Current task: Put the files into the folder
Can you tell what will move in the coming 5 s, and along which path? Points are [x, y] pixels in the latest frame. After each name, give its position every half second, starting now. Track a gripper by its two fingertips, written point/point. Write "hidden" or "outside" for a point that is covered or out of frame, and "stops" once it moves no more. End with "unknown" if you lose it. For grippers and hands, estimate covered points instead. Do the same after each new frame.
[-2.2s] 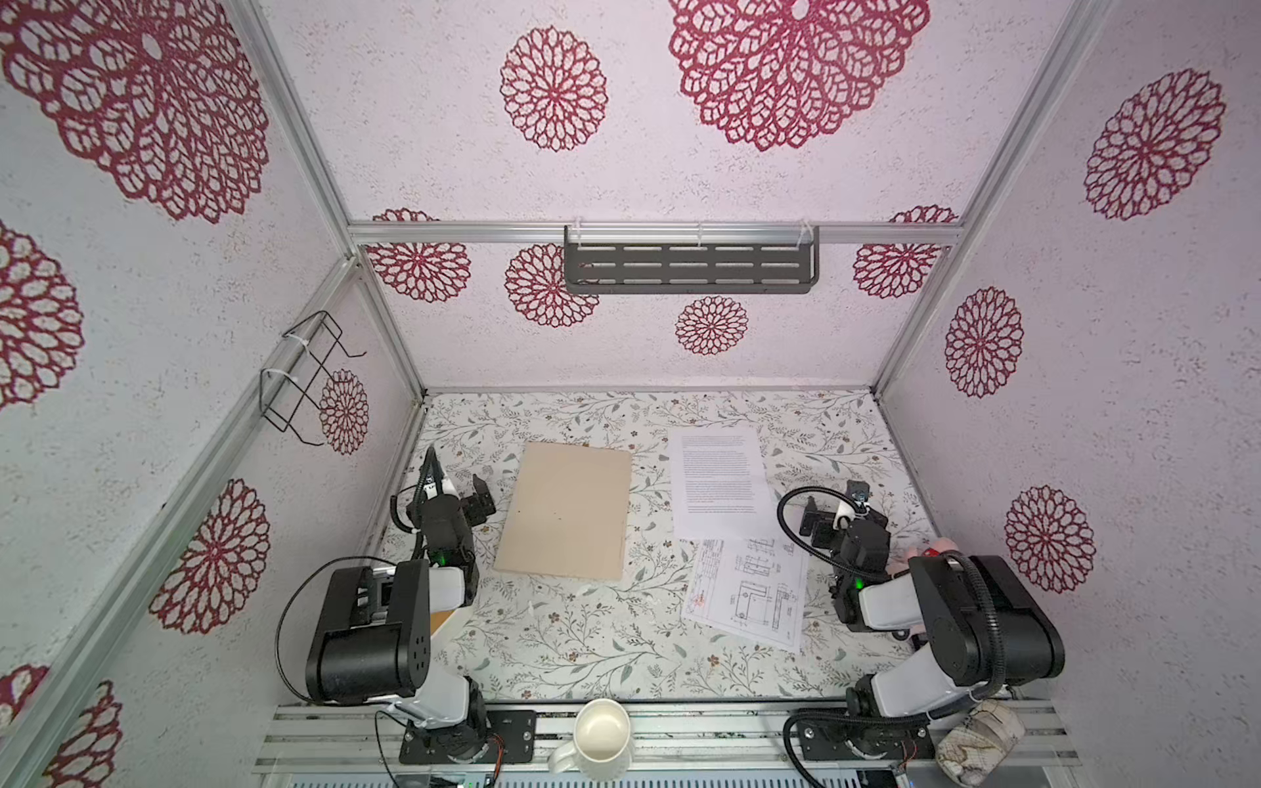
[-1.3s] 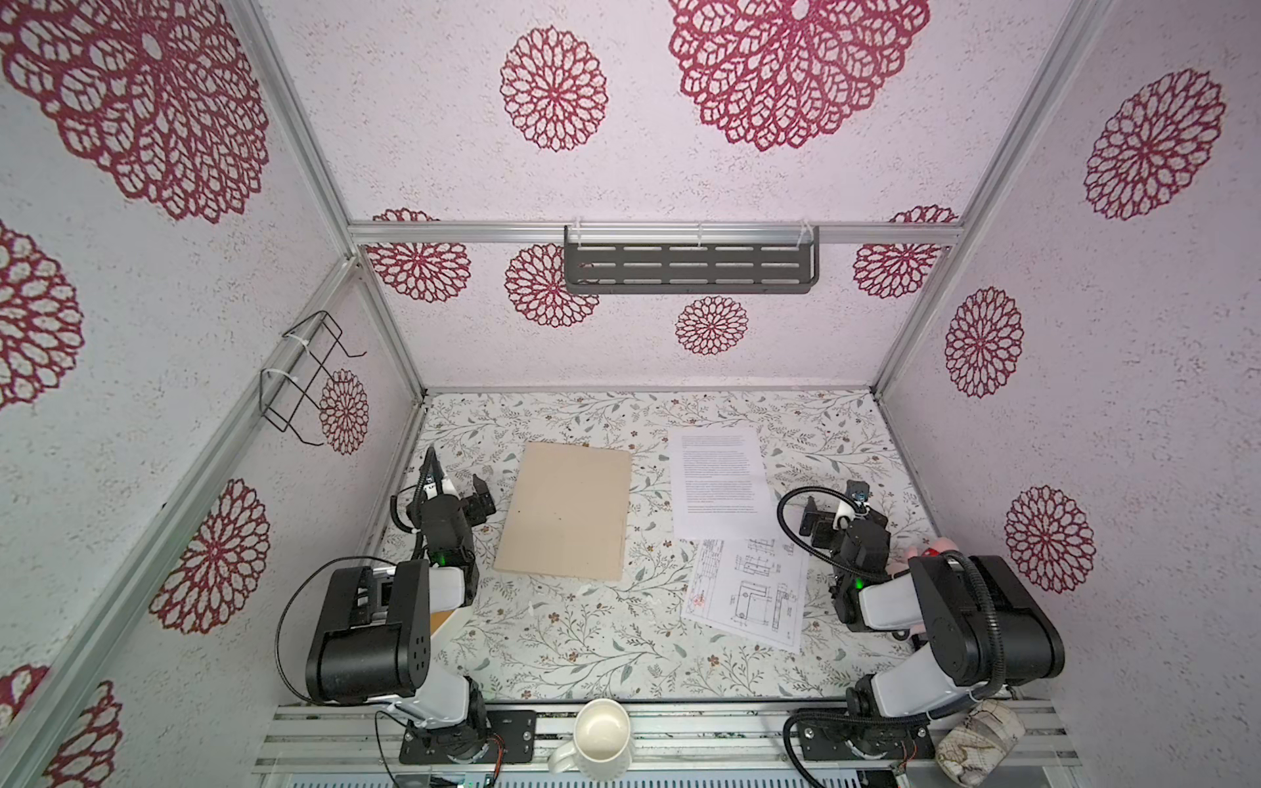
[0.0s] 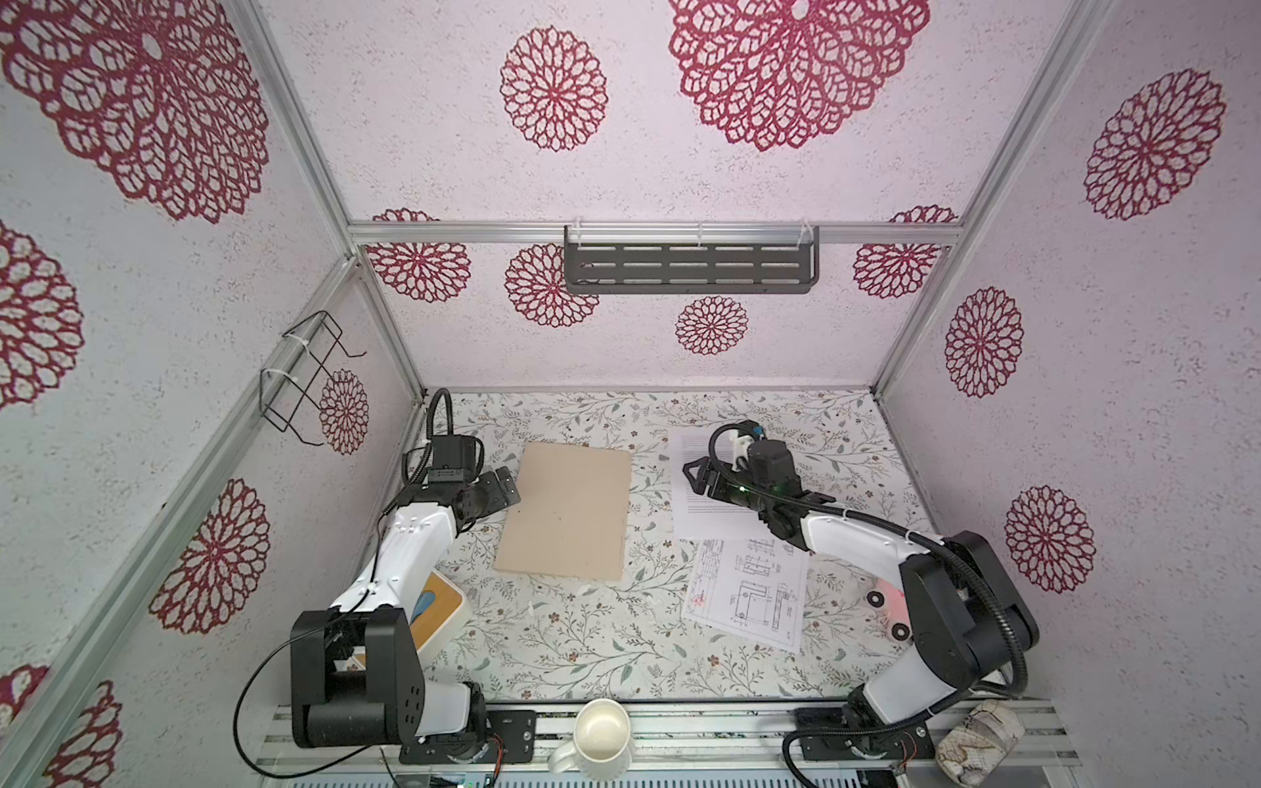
tan folder: [565, 512] [565, 512] [565, 512] [565, 512] [565, 512] [569, 510] [584, 501] [595, 495] [597, 494] stops
robot's left gripper: [462, 509]/[509, 488] [486, 531]/[527, 510] [504, 543]/[541, 523] [529, 535]/[563, 517] [504, 527]/[541, 508] [503, 542]/[539, 522] [527, 537]/[561, 519] [542, 522]/[576, 507] [542, 522]/[576, 506] [548, 509]/[581, 494] [546, 504]/[583, 488]
robot's right gripper: [687, 467]/[716, 475] [639, 487]/[667, 496] [631, 496]/[657, 508] [636, 498]/[662, 510] [632, 495]/[658, 508] [628, 495]/[656, 509] [631, 495]/[658, 509] [634, 498]/[661, 511] [635, 501]/[661, 513] [637, 509]/[662, 521] [642, 513]/[669, 525]

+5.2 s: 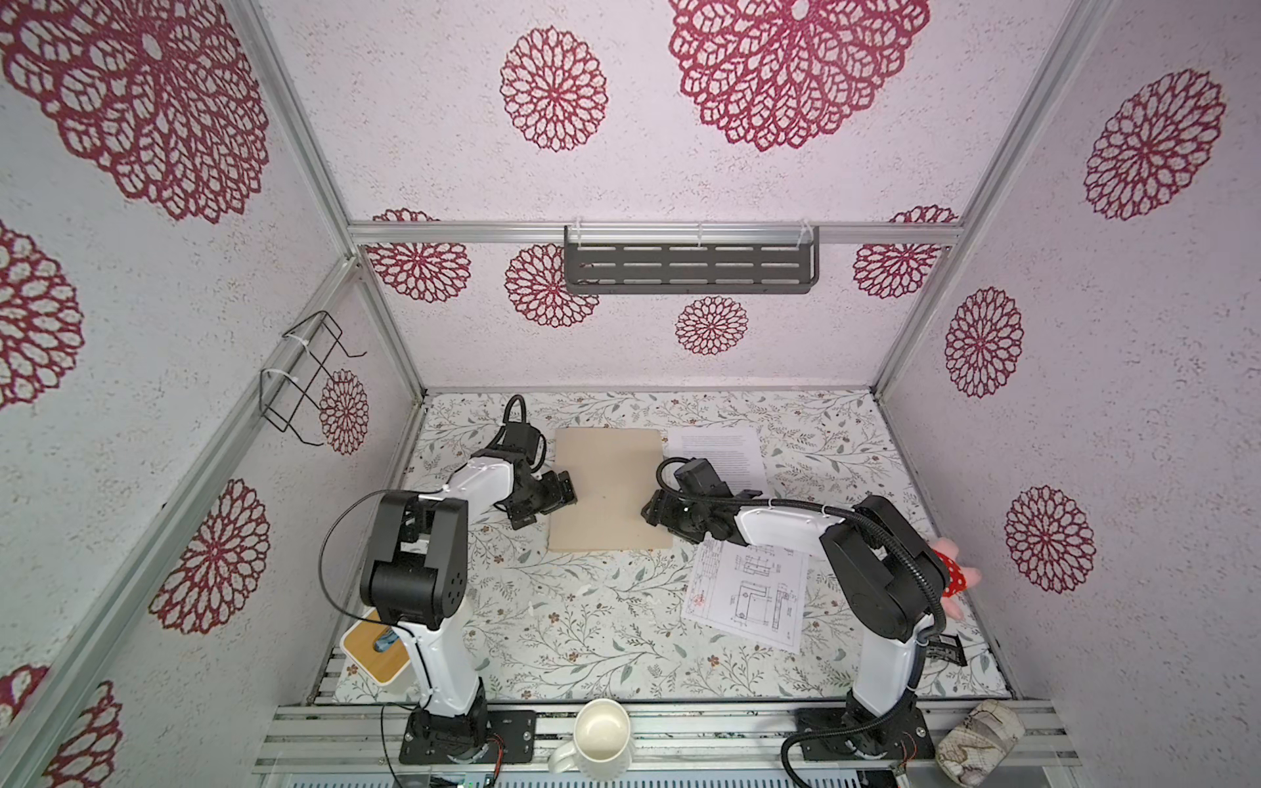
robot's left gripper: [539, 518]/[577, 500] [544, 554]/[579, 522] [568, 561]/[588, 526] [581, 554]/[595, 525] [581, 563]/[593, 536] [582, 556]/[592, 533] stops

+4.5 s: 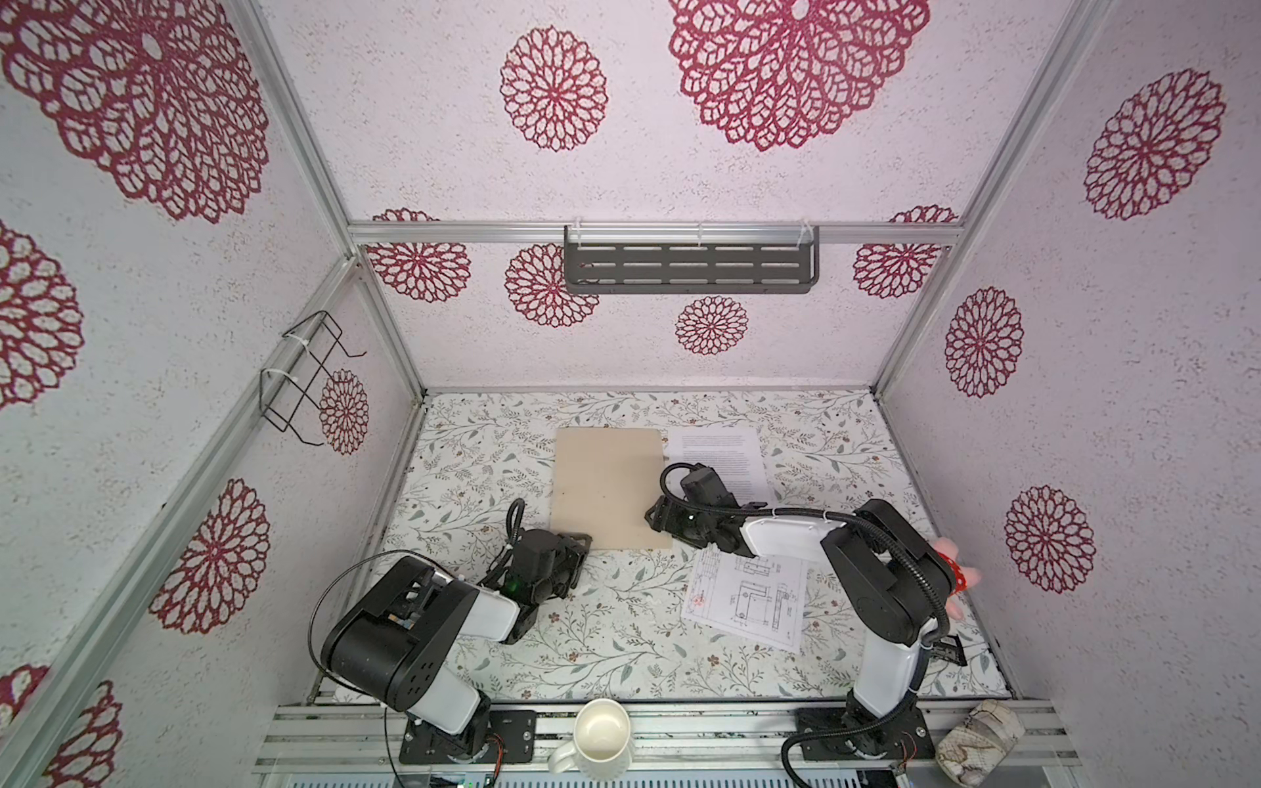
robot's left gripper: [583, 556]/[589, 539] [584, 551]/[590, 536] [586, 548]/[590, 535] [587, 541]/[588, 536] [587, 536]/[587, 535] [589, 529]/[589, 528] [589, 527]/[589, 526] [589, 527]/[589, 526] [592, 526]/[592, 525] [595, 539]/[596, 524] [596, 533]/[606, 500]
robot's right gripper: [646, 516]/[672, 528] [646, 516]/[672, 528] [646, 516]/[672, 528] [646, 516]/[672, 528] [648, 517]/[674, 530] [648, 511]/[672, 523] [649, 508]/[669, 521] [649, 504]/[666, 517] [652, 501]/[661, 509] [657, 505]/[659, 506] [656, 499]/[657, 500]

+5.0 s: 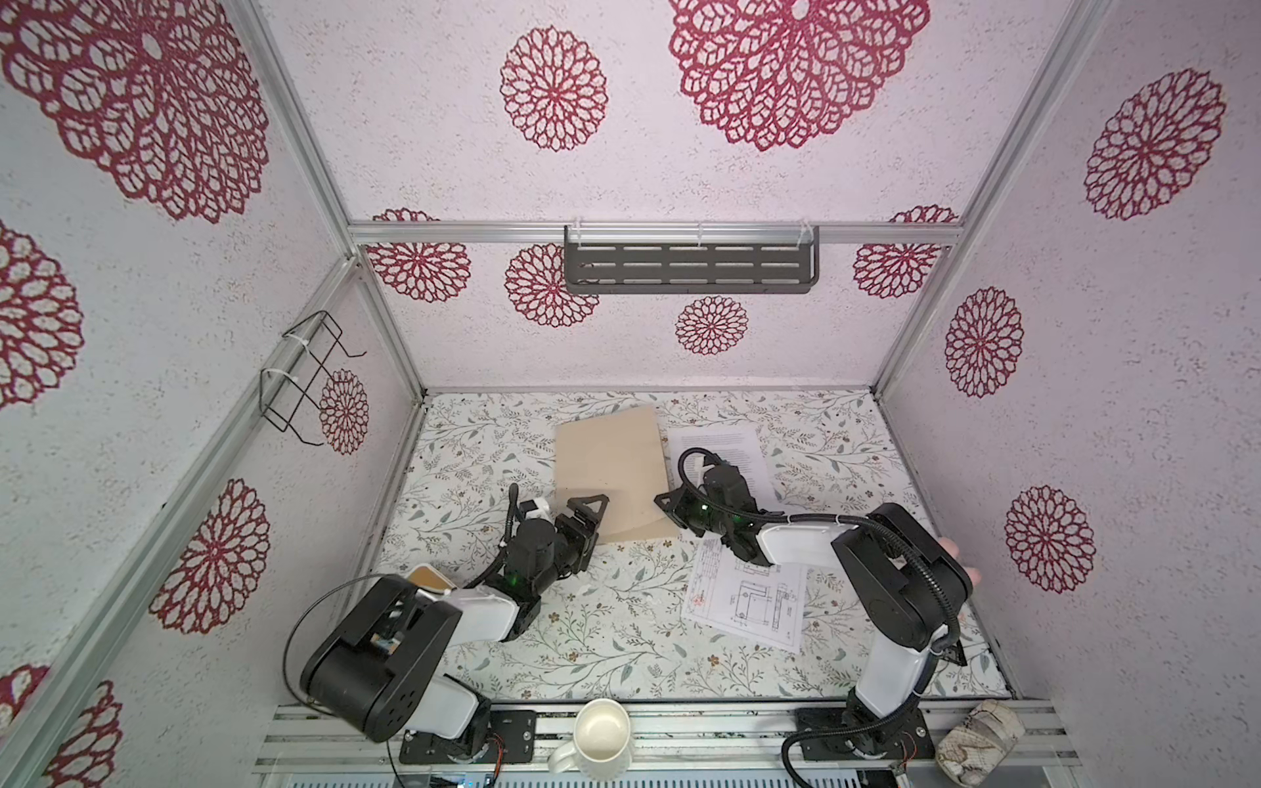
robot's left gripper: [596, 533]/[606, 500] [571, 527]/[606, 501] [565, 522]/[614, 532] [575, 521]/[617, 548] [592, 512]/[627, 540] [597, 513]/[624, 535] [601, 515]/[615, 525] [607, 516]/[611, 519] [605, 510]/[607, 512] [597, 513]/[600, 514] [580, 517]/[584, 518]
robot's right gripper: [656, 499]/[657, 500] [653, 492]/[654, 492] [651, 490]/[652, 490] [649, 486]/[649, 487] [647, 481]/[648, 482] [649, 481]/[650, 482] [651, 484]/[652, 485] [651, 483]/[653, 485] [649, 463]/[667, 483] [661, 484]/[679, 500] [648, 498]/[666, 513]

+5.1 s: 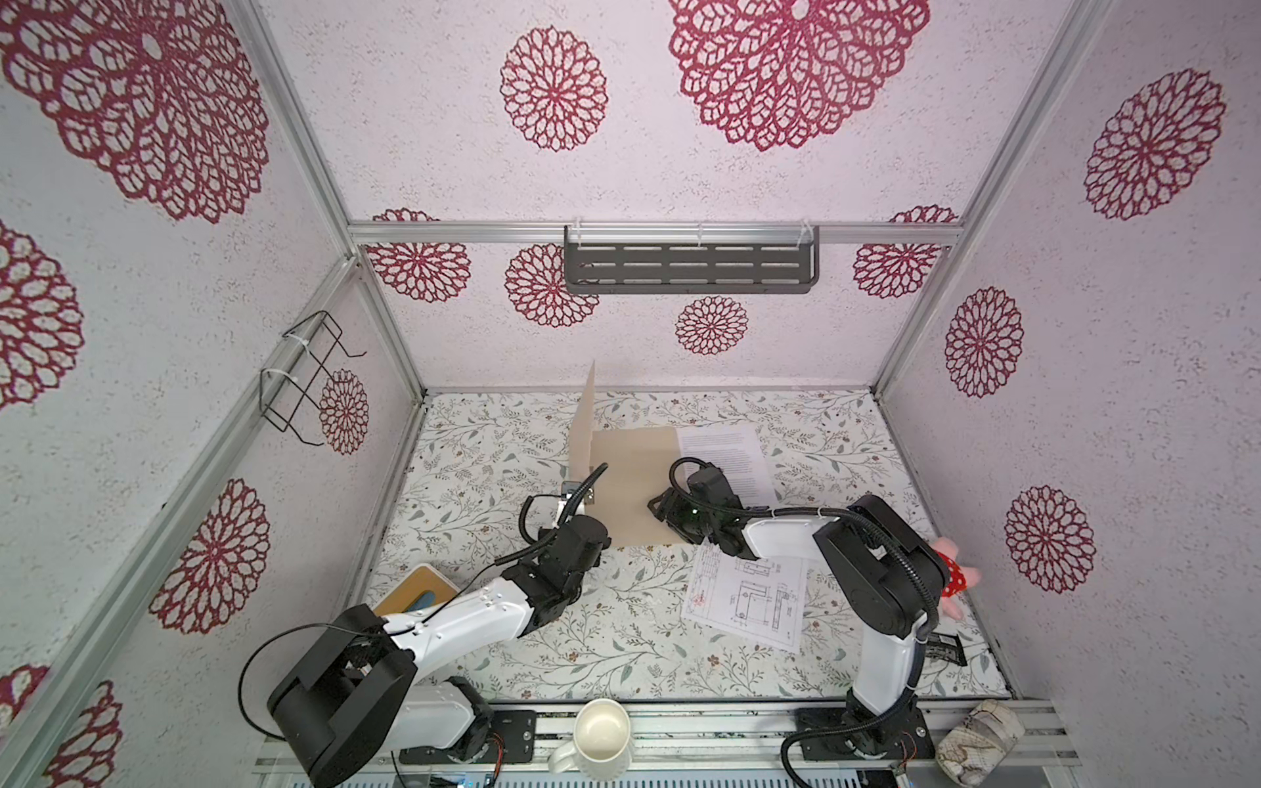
tan folder: [625, 475] [611, 476] [595, 478] [570, 485] stops
robot's left gripper: [573, 519]/[577, 519] [523, 529]/[550, 520] [496, 553]/[533, 523] [493, 563]/[524, 523] [508, 531]/[543, 497] [537, 506]/[577, 484] [602, 493]/[645, 486] [643, 525]/[688, 526] [676, 528]/[720, 530] [680, 555]/[726, 560] [684, 573]/[730, 581]
robot's right gripper: [650, 503]/[668, 517] [653, 506]/[670, 520] [653, 506]/[670, 520] [653, 506]/[670, 520] [650, 505]/[669, 520] [652, 478]/[681, 493] [731, 496]/[773, 520] [781, 536]/[823, 568] [788, 551]/[829, 585] [783, 562]/[820, 593] [780, 558]/[816, 588]

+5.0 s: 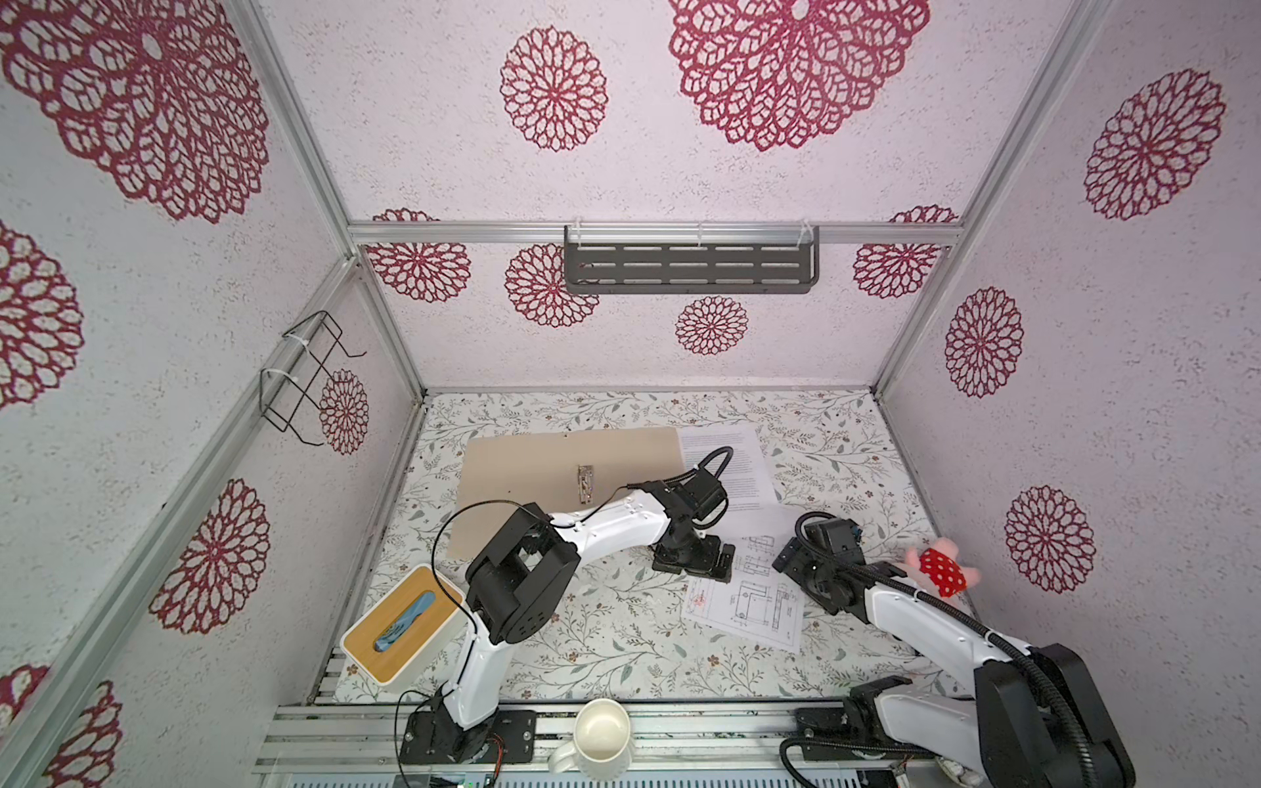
white sheet with diagrams: [751, 575] [751, 575] [751, 575] [751, 575] [751, 575] [751, 569] [755, 565] [761, 569] [768, 561] [773, 530] [766, 492]
robot's left gripper: [684, 573]/[730, 581] [684, 585]/[730, 595] [689, 586]/[736, 596] [693, 587]/[740, 596] [692, 586]/[739, 594] [696, 586]/[743, 593] [704, 584]/[749, 586] [710, 581]/[754, 582] [702, 566]/[746, 563] [670, 538]/[712, 528] [651, 535]/[693, 523]
robot's right gripper: [780, 558]/[816, 588] [779, 559]/[814, 588] [778, 558]/[812, 587] [774, 556]/[806, 585] [775, 561]/[810, 591] [769, 553]/[801, 582] [764, 558]/[791, 587] [769, 576]/[784, 594] [775, 581]/[786, 595] [774, 519]/[784, 533] [761, 477]/[771, 491]

